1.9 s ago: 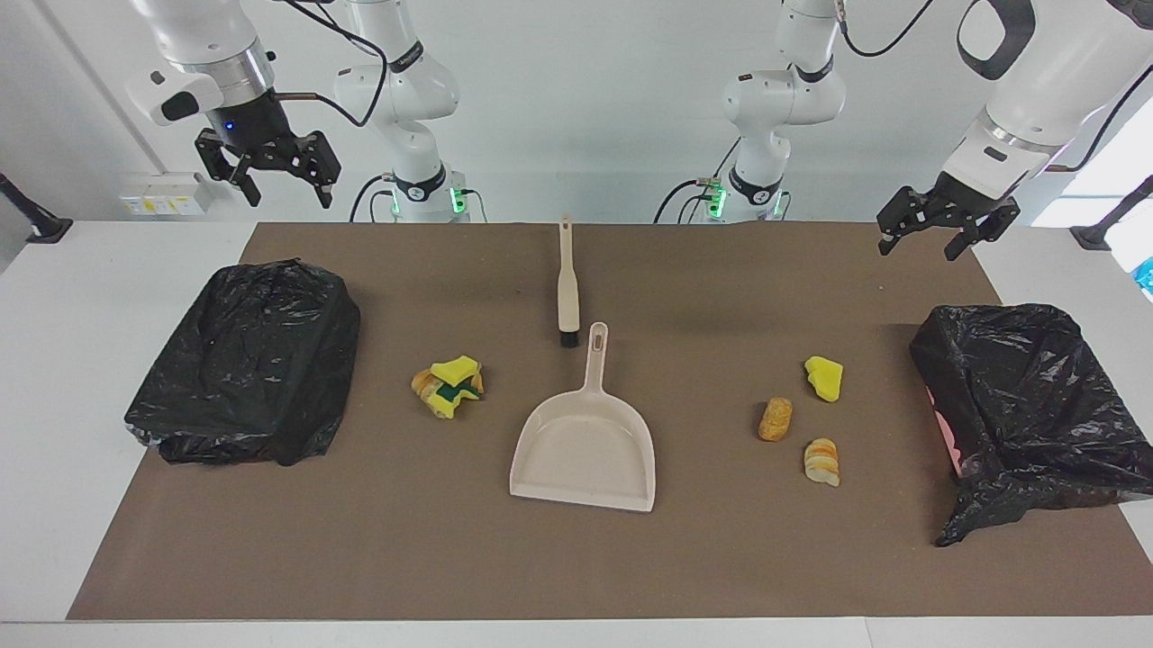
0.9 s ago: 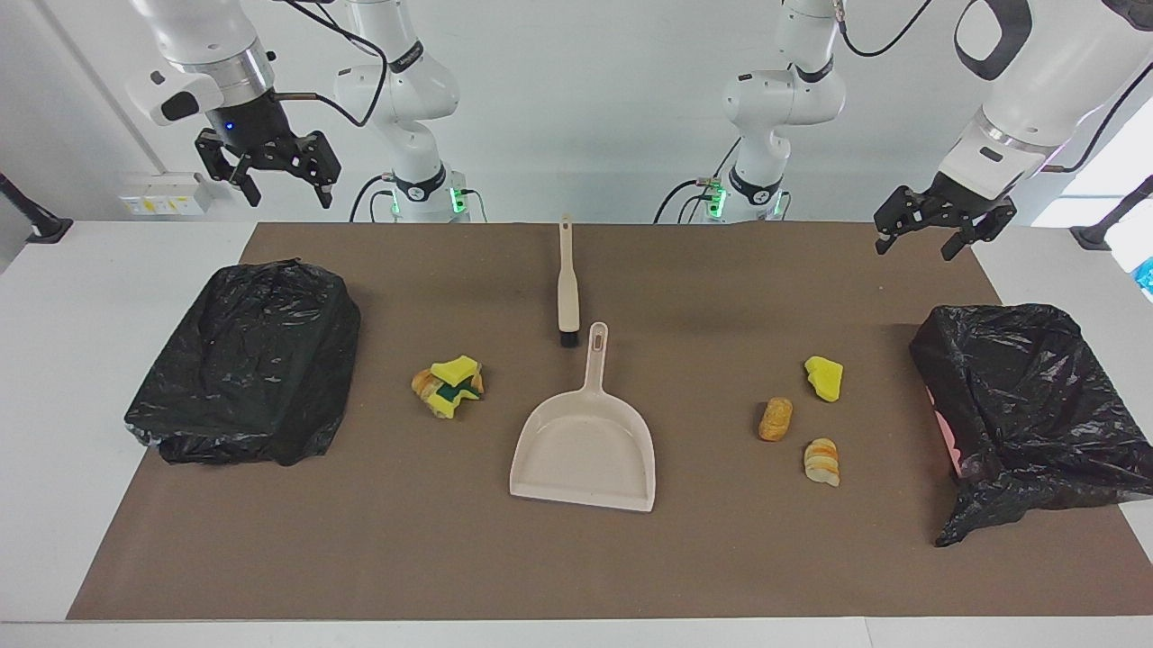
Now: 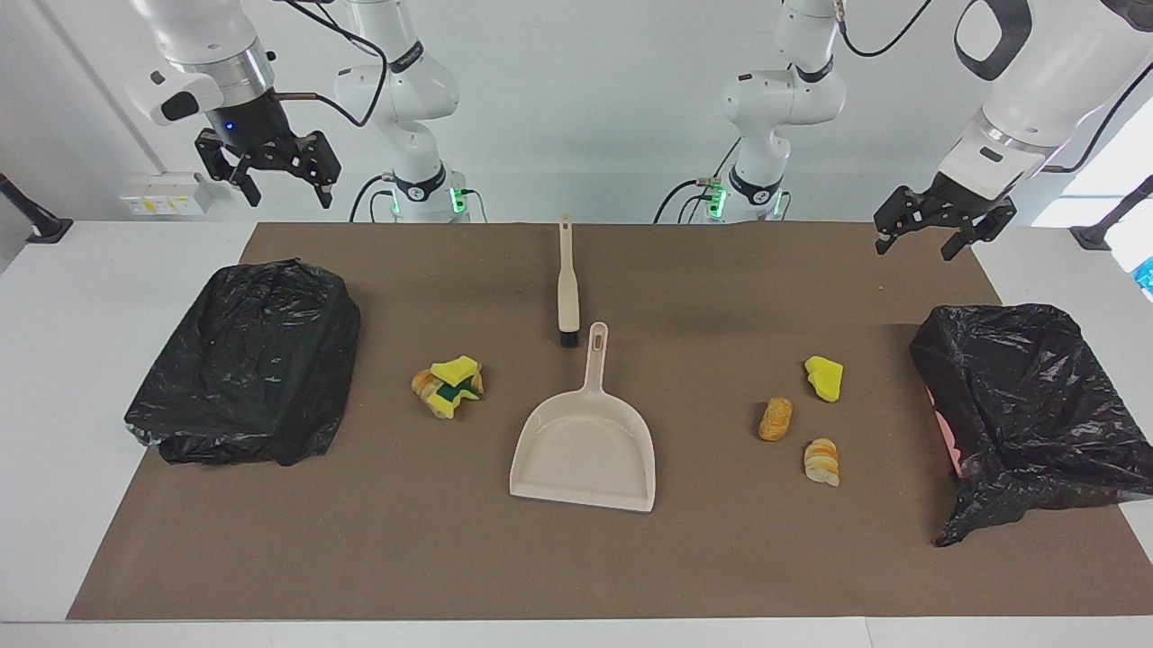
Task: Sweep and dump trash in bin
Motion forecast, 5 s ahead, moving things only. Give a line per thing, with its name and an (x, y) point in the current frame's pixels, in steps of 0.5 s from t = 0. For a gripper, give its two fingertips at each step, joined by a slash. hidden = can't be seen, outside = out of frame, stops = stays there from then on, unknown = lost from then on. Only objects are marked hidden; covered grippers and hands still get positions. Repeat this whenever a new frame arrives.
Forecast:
robot's left gripper: (885, 249)/(947, 254) (884, 250)/(945, 255) (851, 261)/(911, 269) (745, 265)/(799, 282) (661, 250)/(712, 263) (606, 230)/(653, 240) (559, 233)/(602, 243) (545, 250)/(587, 258) (550, 255)/(579, 260) (566, 256)/(577, 258) (574, 230)/(586, 232)
robot's right gripper: (258, 202)/(324, 204) (252, 202)/(318, 204) (254, 229)/(320, 231) (309, 295)/(371, 293) (336, 305)/(396, 300) (338, 305)/(397, 300) (338, 304)/(397, 300) (338, 304)/(397, 300) (338, 304)/(397, 300) (338, 304)/(397, 300) (379, 297)/(438, 296)

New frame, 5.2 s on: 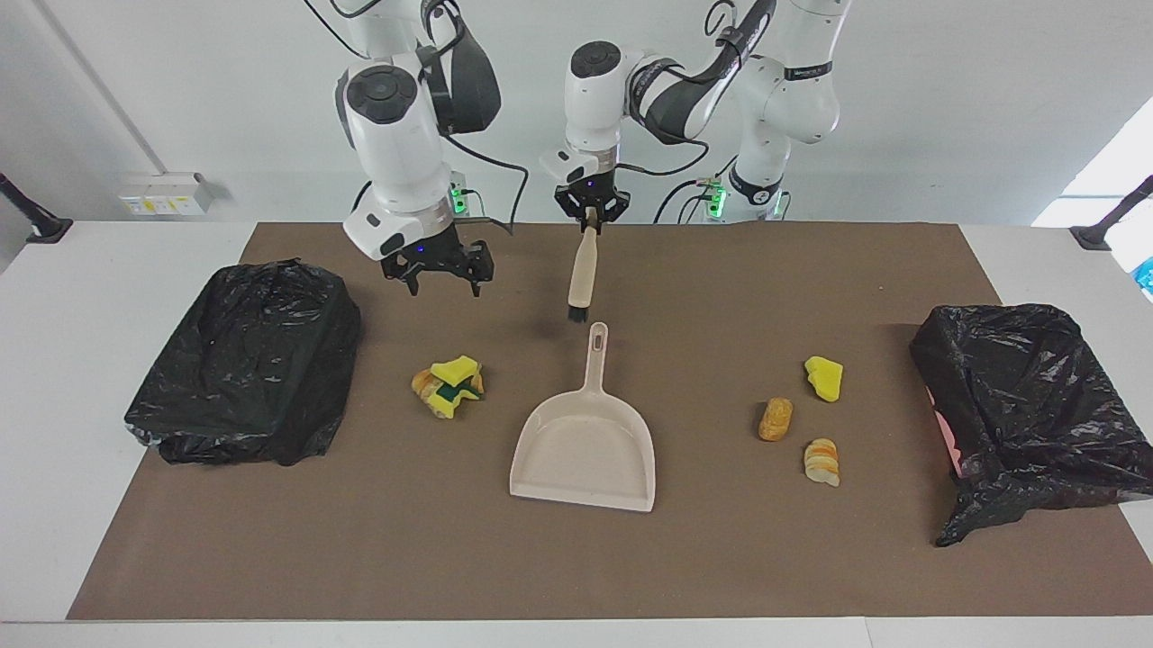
beige hand brush: (584, 265) (663, 296) (745, 333) (855, 390) (866, 437) (803, 416) (760, 384) (810, 364) (863, 357) (828, 355) (764, 351)
beige dustpan: (584, 441) (584, 441) (584, 441) (584, 441) (587, 441) (597, 433) (591, 397) (599, 369) (612, 361) stops
brown oval bread roll: (775, 419) (775, 419) (775, 419) (775, 419) (772, 417) (756, 402) (721, 368) (706, 353) (706, 353) (706, 353) (689, 346)
yellow sponge piece: (823, 376) (823, 376) (823, 376) (823, 376) (823, 376) (823, 376) (823, 376) (823, 376) (823, 376) (796, 376) (741, 371)
striped croissant piece: (822, 461) (822, 461) (822, 461) (822, 461) (813, 456) (768, 431) (723, 398) (704, 383) (704, 383) (704, 383) (692, 385)
robot's left gripper: (585, 231)/(597, 232) (660, 255)/(674, 256) (754, 296)/(768, 298) (859, 350)/(873, 352) (864, 399)/(879, 403) (794, 362)/(807, 368) (751, 332)/(763, 338) (817, 322)/(831, 326) (865, 315)/(878, 315) (815, 321)/(828, 321) (740, 313)/(753, 313)
robot's right gripper: (415, 292)/(472, 293) (473, 303)/(527, 304) (552, 361)/(602, 370) (577, 361)/(626, 369) (588, 364)/(611, 367) (580, 367)/(597, 365) (524, 333)/(538, 324) (510, 336)/(518, 323) (545, 341)/(550, 328) stops

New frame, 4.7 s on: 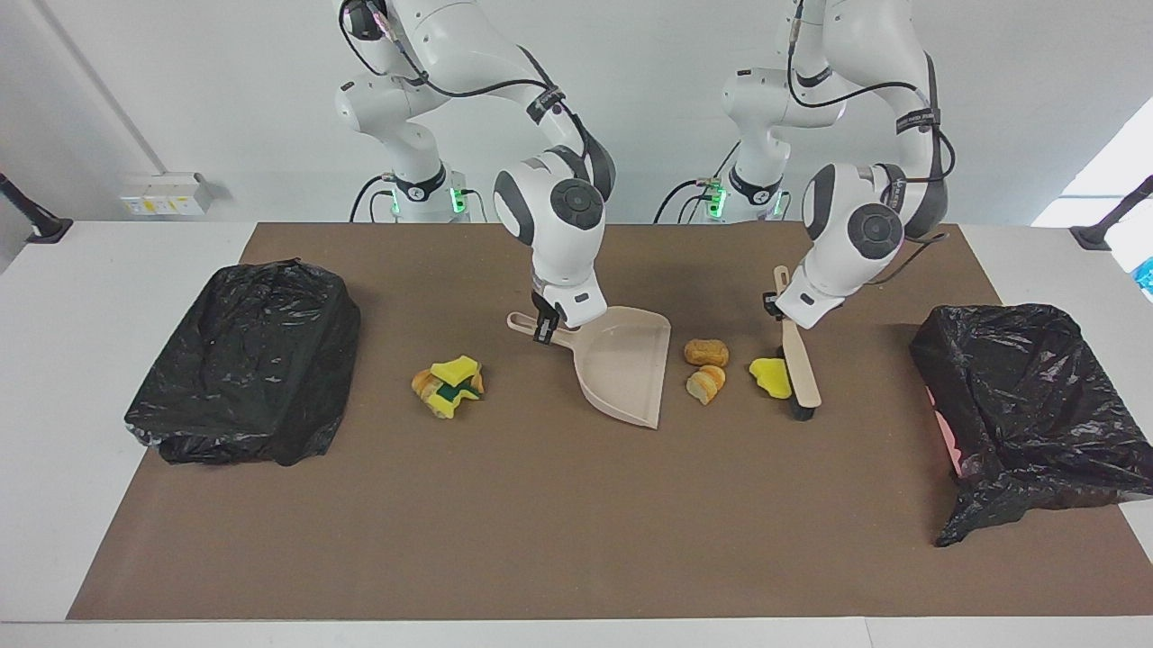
beige hand brush: (796, 355) (732, 347) (675, 336) (689, 337) (747, 346) (741, 339) (703, 322) (665, 302) (650, 292) stops
beige dustpan: (616, 362) (616, 362) (616, 362) (616, 365) (593, 375) (524, 375) (421, 345) (266, 310) (191, 301) (196, 298) (197, 287)
brown oval bread roll: (706, 353) (673, 339) (630, 337) (595, 350) (573, 358) (506, 353) (407, 321) (253, 288) (229, 286) (289, 290) (301, 286)
yellow sponge piece: (771, 376) (713, 366) (652, 364) (611, 374) (586, 384) (512, 383) (406, 353) (260, 319) (226, 315) (262, 320) (266, 317)
striped croissant piece: (704, 383) (681, 387) (651, 392) (625, 401) (595, 415) (515, 420) (405, 392) (262, 353) (233, 348) (274, 357) (279, 358)
robot's left gripper: (783, 319)/(796, 318) (700, 307)/(713, 307) (636, 290)/(648, 292) (691, 303)/(704, 303) (734, 310)/(747, 309) (704, 294)/(716, 293) (645, 264)/(657, 262) (636, 260)/(649, 259) (641, 277)/(683, 269) (701, 311)/(746, 304) (781, 329)/(831, 323)
robot's right gripper: (543, 342)/(548, 329) (543, 342)/(548, 329) (543, 342)/(548, 329) (543, 342)/(548, 329) (514, 342)/(522, 330) (388, 310)/(403, 299) (210, 253)/(227, 241) (89, 239)/(106, 227) (87, 259)/(98, 244) (95, 267)/(102, 251) (108, 237)/(114, 219)

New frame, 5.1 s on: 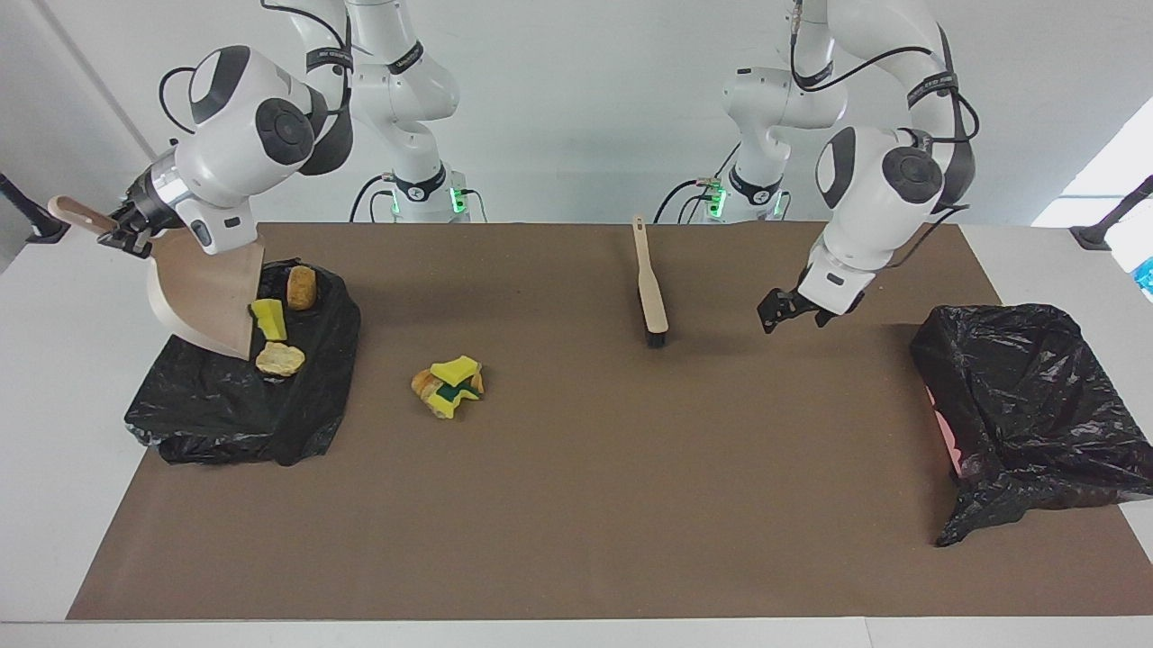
beige dustpan: (198, 284) (307, 262) (424, 295) (537, 376) (617, 431) (627, 443) stops
robot's left gripper: (799, 326)/(850, 322) (868, 294)/(926, 294) (890, 271)/(950, 272) (890, 268)/(950, 270) (888, 267)/(948, 268) (880, 265)/(940, 267) (877, 262)/(936, 263) (876, 263)/(936, 264) (879, 263)/(938, 263) (866, 266)/(926, 268) (828, 285)/(887, 286)
robot's right gripper: (115, 228)/(122, 210) (234, 182)/(248, 171) (388, 215)/(406, 212) (531, 294)/(549, 294) (615, 350)/(632, 351) (617, 365)/(634, 366) (604, 366)/(642, 366) (569, 309)/(623, 307) (578, 250)/(629, 247) (610, 247)/(655, 244) (616, 252)/(658, 247)

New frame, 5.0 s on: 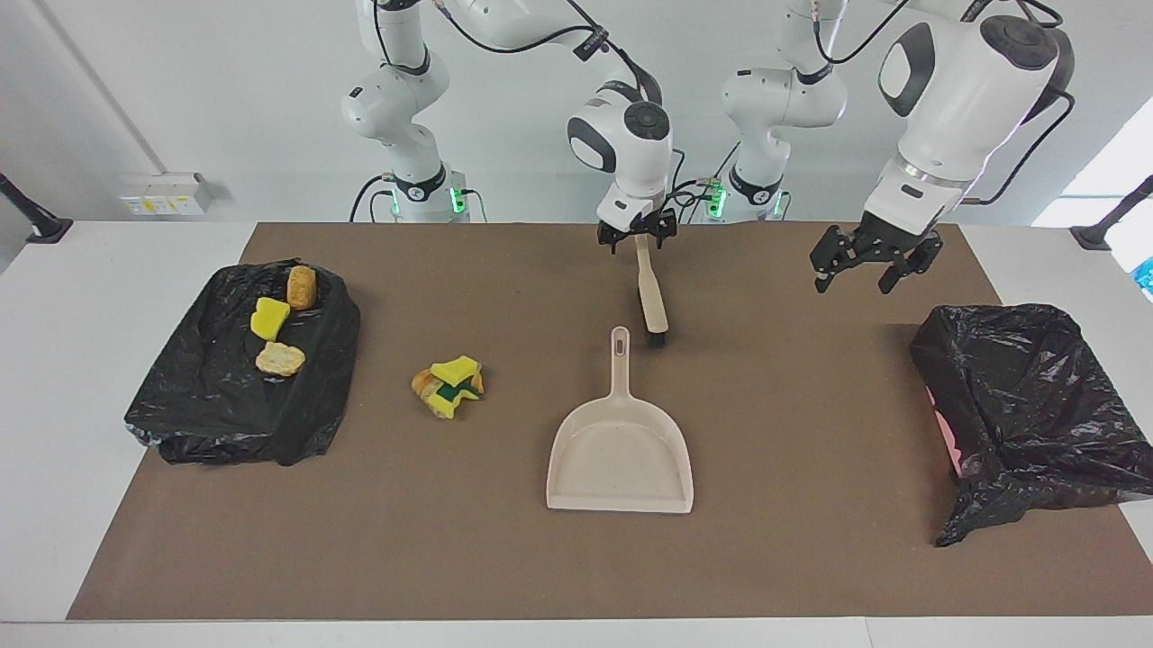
beige hand brush: (650, 292) (649, 290) (647, 291) (621, 282) (483, 287) (358, 322) (386, 365) (411, 367) (421, 366) (428, 364) (435, 363)
golden bread piece: (429, 387) (429, 387) (429, 387) (429, 387) (429, 387) (429, 387) (429, 387) (434, 385) (445, 388) (451, 390) (457, 391)
orange-brown pastry piece: (470, 382) (470, 382) (470, 382) (470, 382) (470, 382) (470, 382) (470, 382) (470, 382) (479, 374) (485, 371) (493, 368)
robot's left gripper: (824, 288)/(883, 288) (747, 334)/(804, 337) (673, 368)/(727, 374) (642, 367)/(695, 373) (630, 365)/(683, 371) (588, 367)/(636, 373) (594, 364)/(640, 368) (598, 364)/(636, 368) (602, 366)/(627, 368) (606, 366)/(624, 368) (654, 360)/(671, 366)
robot's right gripper: (616, 251)/(658, 247) (623, 247)/(649, 244) (628, 249)/(640, 248) (582, 221)/(595, 222) (477, 215)/(491, 216) (359, 263)/(374, 265) (377, 306)/(392, 306) (403, 311)/(417, 311) (416, 309)/(429, 310) (423, 308)/(437, 309) (445, 304)/(458, 304)

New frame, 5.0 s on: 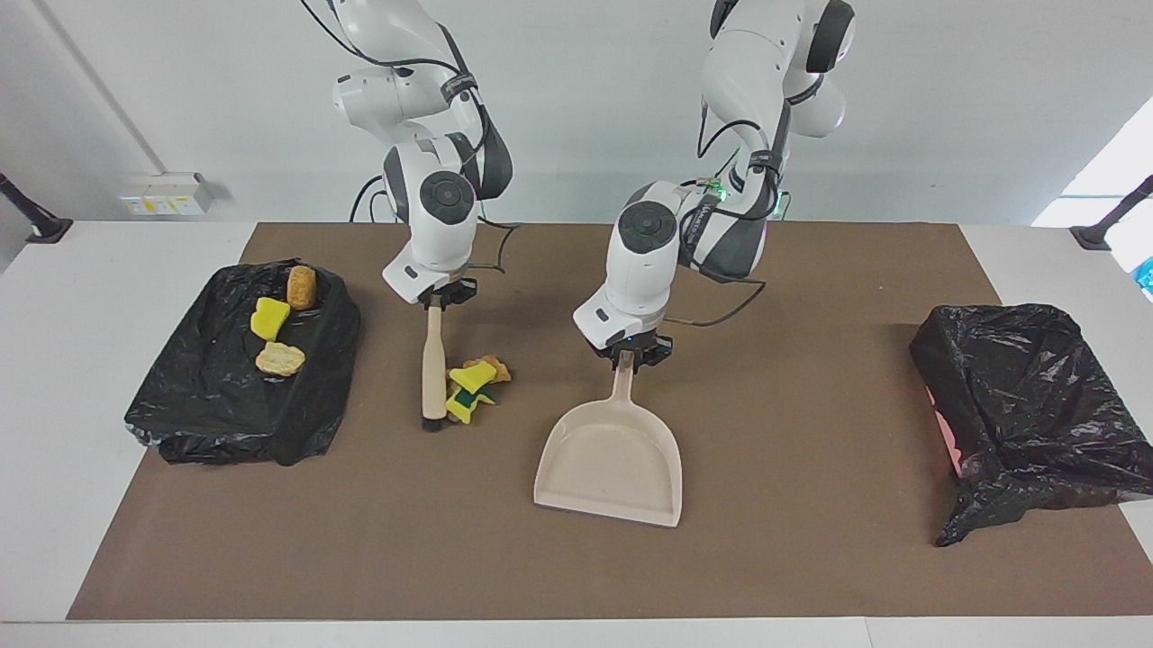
beige hand brush: (434, 364) (448, 358) (440, 358) (457, 357) (476, 354) (533, 345) (546, 311) (559, 284) stops
beige dustpan: (611, 454) (632, 422) (637, 411) (627, 386) (611, 372) (607, 366) (628, 374) (675, 388) (726, 385) (808, 372) (886, 351)
yellow-green sponge piece: (472, 378) (498, 366) (499, 365) (506, 365) (523, 363) (582, 355) (638, 358) (686, 369) (738, 365) (822, 351) (899, 331)
yellow-green sponge piece: (468, 403) (486, 387) (486, 387) (493, 386) (509, 383) (584, 375) (651, 380) (700, 391) (757, 389) (844, 379) (922, 358)
golden bread piece: (456, 391) (470, 394) (470, 394) (477, 394) (497, 393) (576, 390) (644, 401) (694, 414) (750, 413) (835, 403) (912, 380)
orange-brown pastry piece: (492, 369) (511, 362) (512, 362) (516, 359) (529, 352) (573, 346) (619, 353) (663, 362) (712, 358) (791, 346) (867, 328)
robot's left gripper: (650, 361)/(667, 367) (691, 353)/(704, 366) (715, 357)/(723, 373) (698, 346)/(702, 360) (680, 333)/(684, 347) (680, 337)/(685, 351) (710, 350)/(715, 364) (759, 356)/(765, 371) (823, 350)/(831, 366) (913, 338)/(924, 354) (998, 317)/(1010, 332)
robot's right gripper: (443, 304)/(456, 305) (451, 302)/(464, 304) (440, 301)/(453, 304) (455, 299)/(468, 300) (519, 298)/(532, 298) (568, 290)/(581, 289) (539, 258)/(553, 257) (546, 226)/(559, 226) (555, 239)/(567, 239) (557, 238)/(569, 239) (542, 246)/(584, 247)

